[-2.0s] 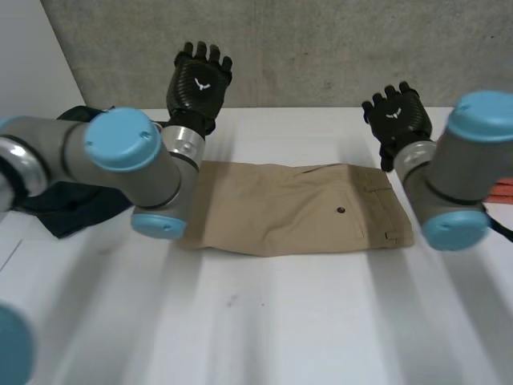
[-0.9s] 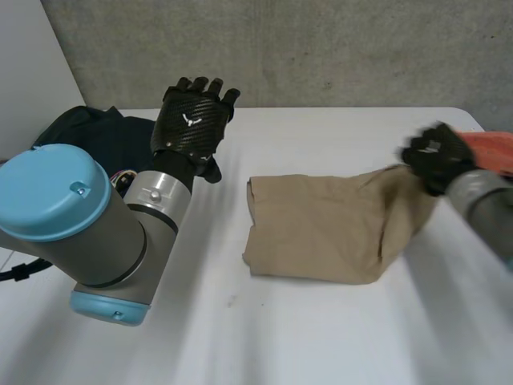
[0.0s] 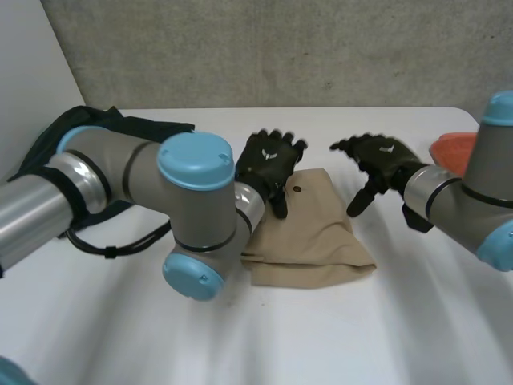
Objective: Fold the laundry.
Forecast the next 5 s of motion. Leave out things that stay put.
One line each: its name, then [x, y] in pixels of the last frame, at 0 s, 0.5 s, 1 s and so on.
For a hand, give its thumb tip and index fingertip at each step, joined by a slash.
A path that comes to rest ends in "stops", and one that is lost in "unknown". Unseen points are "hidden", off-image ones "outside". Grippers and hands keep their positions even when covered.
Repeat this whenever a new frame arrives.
tan shorts: [301, 233] [301, 235] [307, 213] [312, 191] [341, 173] [406, 162] [470, 150] [483, 148] stops
dark navy shorts: [96, 166] [96, 166] [96, 166] [96, 166] [96, 166] [96, 166] [96, 166] [96, 166] [102, 161] [143, 168] [224, 206]
left robot hand: [281, 215]/[304, 144] [255, 261]/[269, 196] [278, 229]/[311, 153] [302, 197]/[353, 110] [319, 176]/[382, 80] [326, 171]/[392, 71] [334, 167]/[402, 61] [193, 141]/[234, 67] [91, 115]/[105, 73] [122, 121]/[131, 90] [184, 167]/[202, 134]
right robot hand: [351, 213]/[332, 148] [362, 238]/[332, 180] [353, 210]/[332, 161] [345, 181]/[331, 142] [341, 164]/[331, 131] outside outside outside [392, 204]/[356, 135] [389, 238]/[355, 174] [391, 249]/[366, 192]

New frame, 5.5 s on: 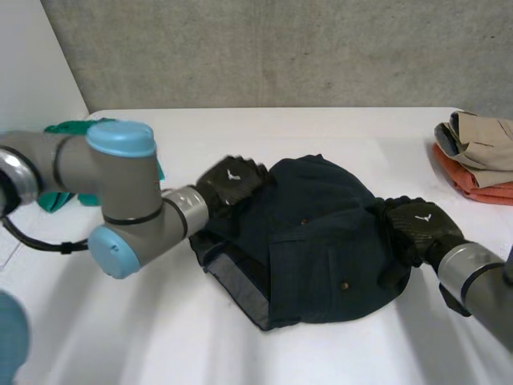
dark navy shorts: [305, 245] [308, 210] [307, 192] [301, 229] [299, 227] [261, 163] [248, 155] [260, 210] [257, 222] [250, 208] [260, 217]
left robot hand: [245, 213]/[273, 178] [256, 208]/[275, 173] [261, 201]/[277, 135] [200, 216]/[228, 138] [215, 226]/[230, 192] outside outside [177, 137]/[186, 61] [195, 328]/[222, 263] [185, 293]/[204, 245] [175, 285]/[188, 225]
right robot hand: [393, 261]/[377, 209] [370, 189]/[354, 153] [353, 109]/[334, 63] [394, 180]/[381, 105] [314, 279]/[313, 234] outside outside [343, 154]/[331, 85] [363, 278]/[332, 226] [345, 239]/[325, 207] [374, 257]/[347, 225]

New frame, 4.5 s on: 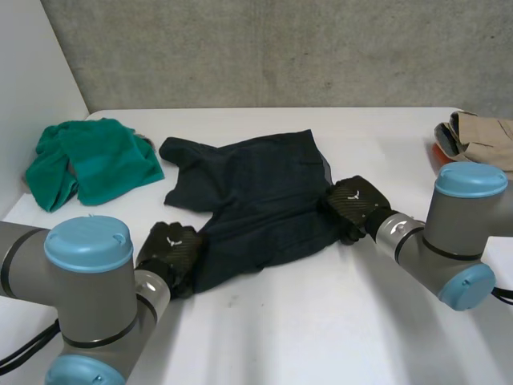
dark navy shorts: [250, 208] [260, 217] [278, 208] [292, 205] [317, 213] [352, 227] [327, 231] [307, 234] [306, 237] [305, 237] [314, 168]
left robot hand: [185, 293]/[204, 245] [175, 285]/[188, 225] [195, 213]/[209, 165] [222, 155]/[240, 103] [219, 169]/[239, 102] [213, 177]/[235, 95] [250, 199]/[274, 124] [275, 218]/[299, 150] [264, 194]/[293, 120] [329, 217]/[400, 127] [318, 172]/[378, 104]
right robot hand: [345, 239]/[325, 207] [374, 257]/[347, 225] [371, 208]/[352, 177] [366, 174]/[352, 128] [413, 194]/[399, 157] [461, 194]/[443, 166] [404, 204]/[385, 154] [361, 216]/[340, 150] [377, 221]/[344, 152] [325, 277]/[310, 243] [338, 178]/[326, 143]

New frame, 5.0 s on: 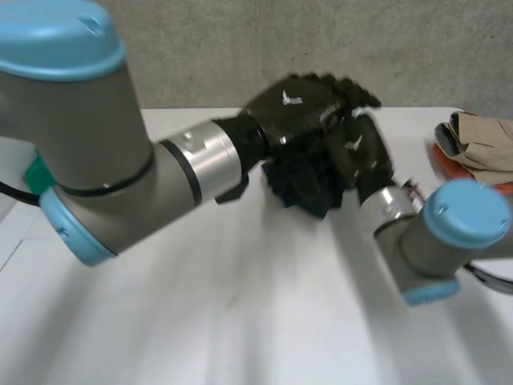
dark navy shorts: [314, 168] [458, 115] [488, 124] [489, 132] stops
green towel: [92, 164] hidden hidden [92, 164] [92, 164] [119, 134] [204, 150] [251, 210] [237, 214] [232, 213] [237, 210]
left robot hand: [318, 172]/[378, 104] [308, 152]/[370, 49] [321, 160]/[388, 49] [328, 110]/[380, 10] [119, 139]/[144, 74] [103, 93]/[117, 57] [205, 102]/[218, 75] [194, 189]/[213, 134] [151, 221]/[169, 173] [149, 239]/[167, 206] [149, 214]/[161, 182]
right robot hand: [338, 178]/[326, 143] outside outside outside [337, 220]/[301, 147] [356, 237]/[319, 164] [384, 244]/[350, 171] [375, 265]/[345, 190] [341, 281]/[312, 216] [326, 279]/[300, 224] [333, 253]/[308, 213]

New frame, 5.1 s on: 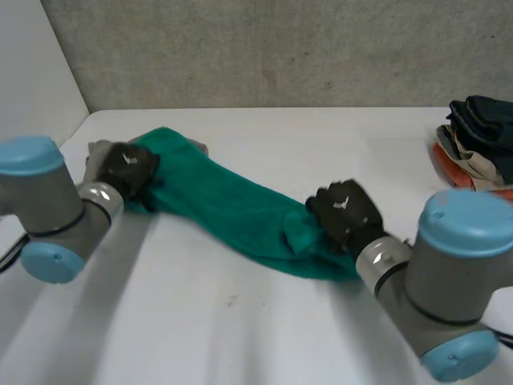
green towel: [238, 209] [317, 185] [310, 194] [304, 202] [303, 211] [308, 221] [299, 229] [285, 231] [290, 226] [306, 211] [302, 160]
left robot hand: [149, 205]/[159, 172] [118, 164]/[127, 138] [142, 156]/[151, 130] [165, 148]/[176, 121] [175, 143]/[188, 112] [165, 143]/[182, 102] [180, 195]/[197, 143] [210, 272]/[226, 219] [207, 270]/[224, 225] [179, 204]/[193, 171] [155, 144]/[165, 117]
right robot hand: [334, 245]/[310, 209] [463, 164]/[450, 138] [438, 208]/[423, 178] [413, 252]/[397, 219] [410, 250]/[392, 217] [438, 179]/[419, 150] [441, 153]/[421, 125] [424, 187]/[404, 156] [429, 195]/[408, 165] [449, 171]/[424, 141] [447, 134]/[422, 102]

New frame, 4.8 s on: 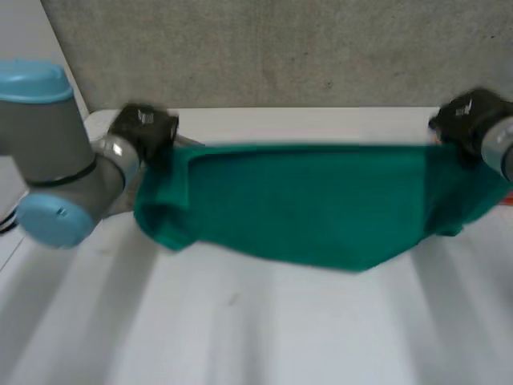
green towel: [316, 201] [282, 99] [286, 184] [290, 206] [285, 106] [280, 160] [297, 236] [290, 234] [281, 225] stops
left robot hand: [162, 164]/[174, 139] [145, 114]/[153, 85] [135, 222]/[152, 189] [136, 214]/[154, 181] [145, 83]/[153, 53] [156, 194]/[169, 164] [155, 258]/[175, 229] [161, 227]/[183, 182] [158, 217]/[184, 159] [144, 222]/[167, 164] [149, 201]/[162, 142]
right robot hand: [461, 156]/[434, 128] [427, 101]/[406, 63] [446, 200]/[421, 169] [461, 193]/[438, 165] [448, 69]/[433, 31] [433, 185]/[413, 150] [452, 241]/[425, 211] [427, 204]/[407, 167] [414, 203]/[393, 153] [433, 243]/[401, 181] [438, 245]/[410, 190]

